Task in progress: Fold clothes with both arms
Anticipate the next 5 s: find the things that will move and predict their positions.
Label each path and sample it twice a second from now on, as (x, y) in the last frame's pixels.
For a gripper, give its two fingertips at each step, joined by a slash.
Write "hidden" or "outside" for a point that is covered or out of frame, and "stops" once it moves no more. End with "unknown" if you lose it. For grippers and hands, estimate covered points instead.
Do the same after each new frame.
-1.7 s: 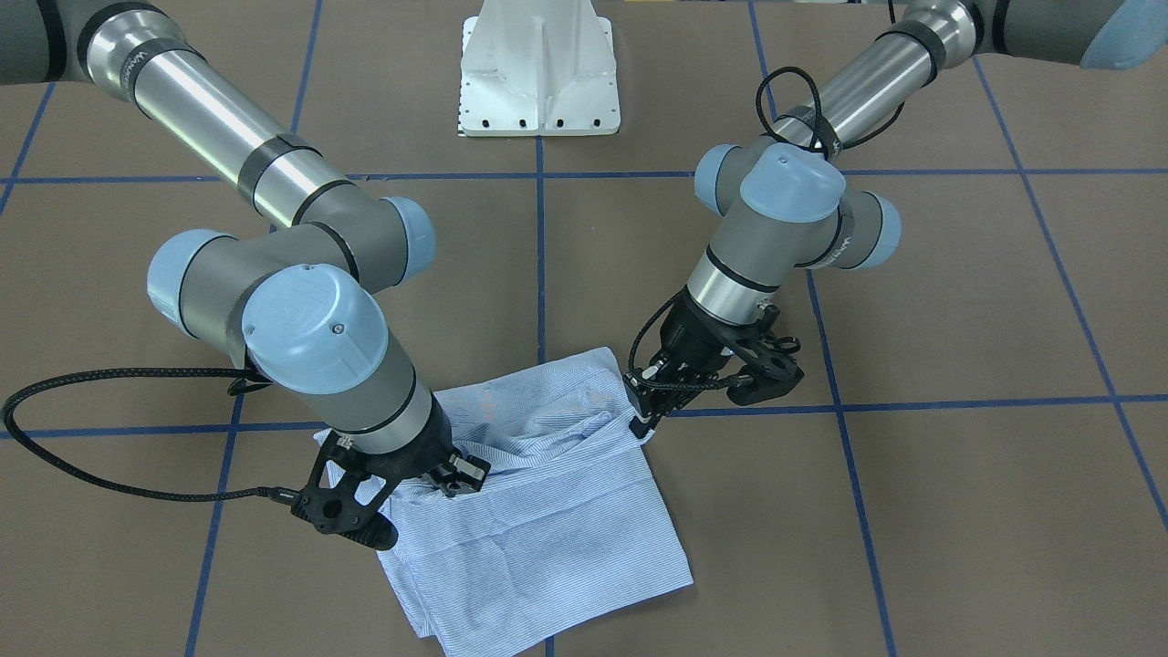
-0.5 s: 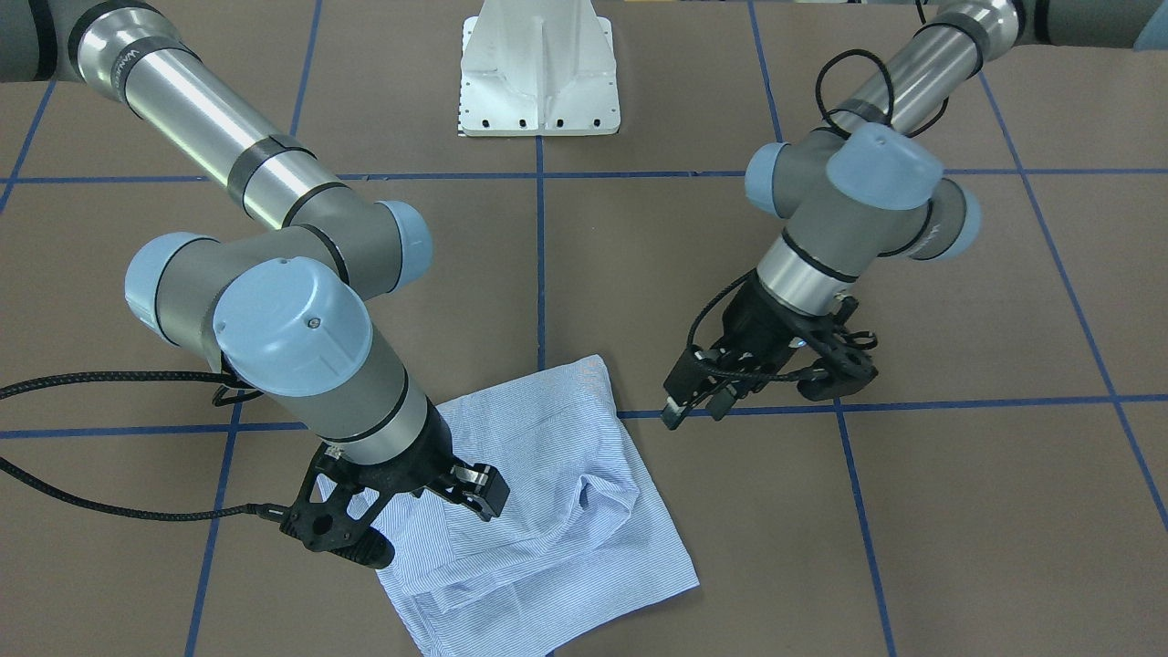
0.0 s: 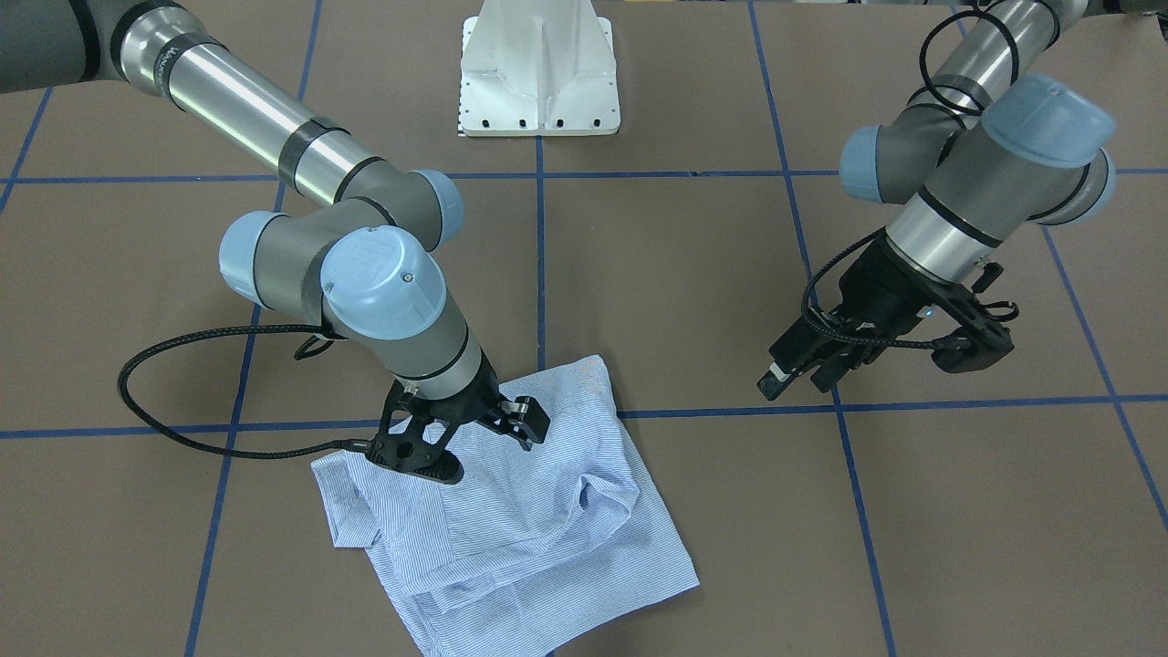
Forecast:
light blue striped shirt: (513, 507) (513, 507) (513, 507) (505, 510) (494, 514) (487, 516) (487, 516) (487, 516) (487, 516) (486, 512) (480, 490)
robot's left gripper: (813, 388)/(763, 394) (820, 383)/(770, 388) (815, 377)/(764, 382) (813, 376)/(761, 380) (811, 375)/(759, 379) (815, 376)/(764, 380) (813, 375)/(762, 380) (811, 375)/(760, 379) (809, 373)/(758, 377) stops
robot's right gripper: (528, 446)/(459, 430) (493, 427)/(429, 412) (432, 457)/(367, 442) (391, 488)/(323, 476) (386, 500)/(314, 493) (429, 493)/(353, 491) (406, 487)/(332, 482) (381, 485)/(308, 473) (355, 494)/(307, 485) (330, 473)/(328, 473) (372, 376)/(371, 376)

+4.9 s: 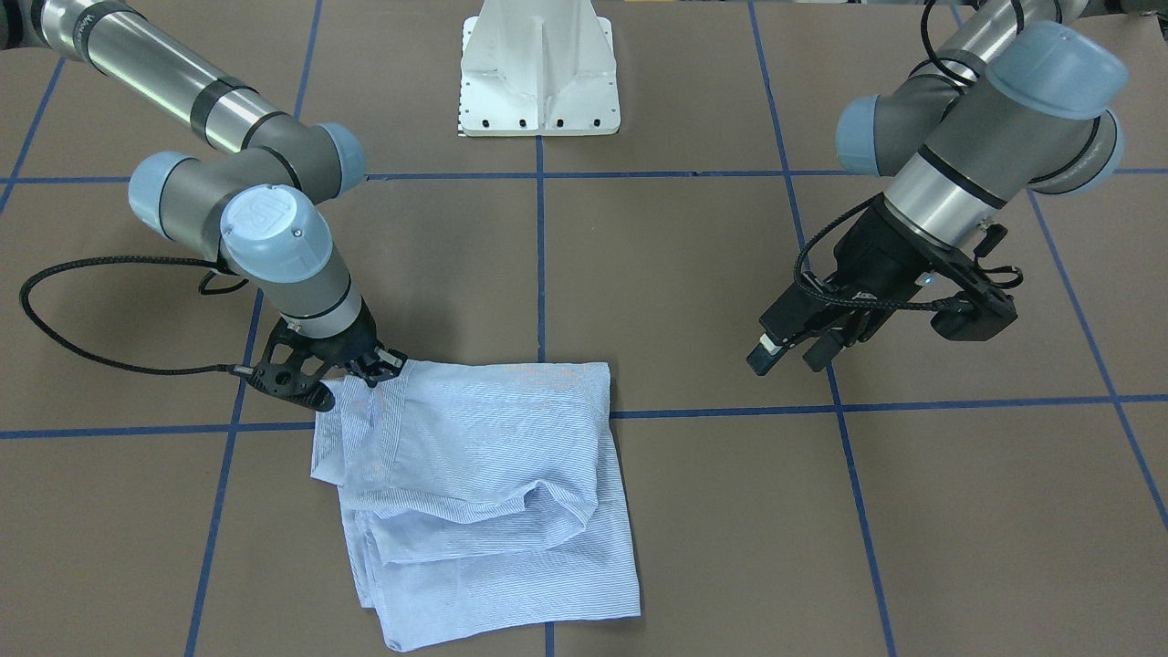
light blue striped shirt: (482, 493) (466, 468) (450, 443) (435, 419) (434, 418) (434, 418) (434, 419) (433, 420) (432, 422) (425, 443) (418, 463)
robot's right gripper: (372, 388)/(370, 388) (366, 284)/(364, 283) (392, 284)/(347, 272) (371, 346)/(296, 357) (375, 409)/(305, 440) (376, 397)/(312, 431) (380, 390)/(328, 419) (361, 405)/(358, 408) (362, 421)/(360, 422) (342, 475)/(341, 476) (354, 512)/(343, 516)

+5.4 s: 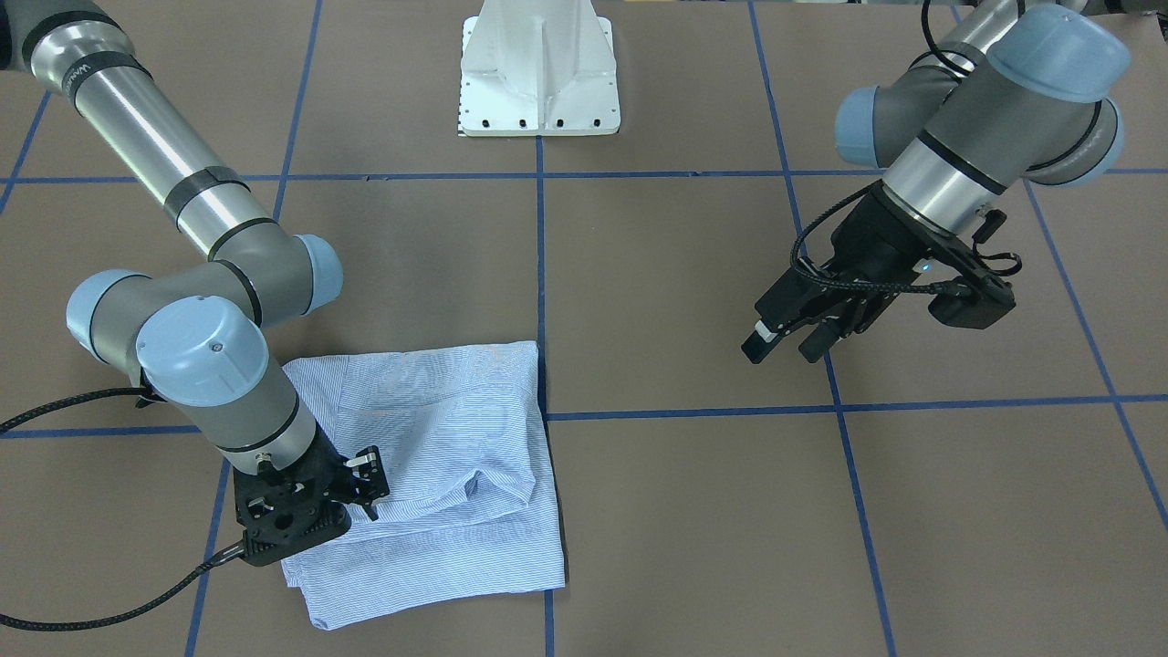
robot's left gripper: (803, 358)/(750, 357) (816, 340)/(764, 335) (939, 330)/(871, 313) (1132, 332)/(1044, 315) outside outside outside outside outside outside outside
robot's right gripper: (370, 514)/(318, 535) (355, 486)/(272, 512) (237, 421)/(141, 441) (62, 353)/outside outside outside outside outside outside outside outside

